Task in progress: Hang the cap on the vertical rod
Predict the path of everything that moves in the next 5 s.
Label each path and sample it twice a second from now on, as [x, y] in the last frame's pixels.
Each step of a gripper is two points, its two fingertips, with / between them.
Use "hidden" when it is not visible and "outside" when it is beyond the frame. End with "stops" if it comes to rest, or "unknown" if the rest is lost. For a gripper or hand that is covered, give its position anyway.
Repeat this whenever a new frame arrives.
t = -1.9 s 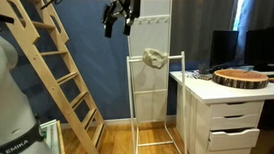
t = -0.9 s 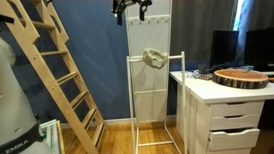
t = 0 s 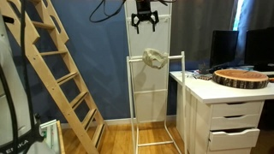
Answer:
gripper: [154, 31]/[139, 34] [154, 31]/[139, 33] [158, 34]/[144, 36] [161, 42]/[148, 43] [162, 49]/[149, 50] [163, 53]/[150, 54] [159, 56]/[151, 56] [156, 55]/[155, 55] [157, 49]/[157, 49] [158, 48]/[153, 48] [159, 48]/[148, 48]

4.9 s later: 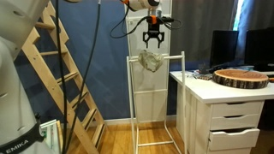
beige cap: [151, 61] [151, 61] [151, 62] [151, 63] [151, 62] [153, 58] [159, 53] [164, 47] [170, 43] [178, 39] [180, 39]
gripper: [158, 48]/[148, 48] [158, 51]/[146, 52] [158, 55]/[147, 56] [156, 57]/[150, 57] [154, 55]/[153, 55] [158, 46]/[157, 46] [161, 38]/[160, 38] [164, 37]/[163, 37] [172, 31]/[172, 32] [179, 30]/[178, 30] [180, 30]/[179, 30]

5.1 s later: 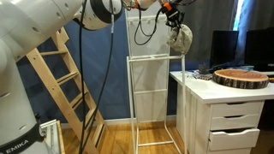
beige cap: [180, 39] [184, 37] [185, 38] [183, 40] [180, 41] [181, 43] [178, 46] [175, 50] [178, 56] [182, 63] [187, 71]
gripper: [181, 30]/[180, 31] [186, 26]/[185, 26] [185, 28]/[184, 29] [183, 29]/[183, 29] [180, 31]/[179, 32] [180, 33]/[179, 33] [178, 36]/[177, 37] [171, 45]/[171, 45] [169, 46]/[169, 47] [167, 44]/[165, 47] [174, 29]/[166, 36]

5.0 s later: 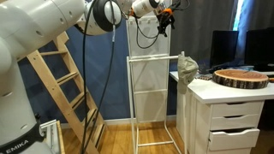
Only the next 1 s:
gripper: [174, 29]/[166, 36] [176, 16]/[165, 24] [171, 10]/[158, 17]

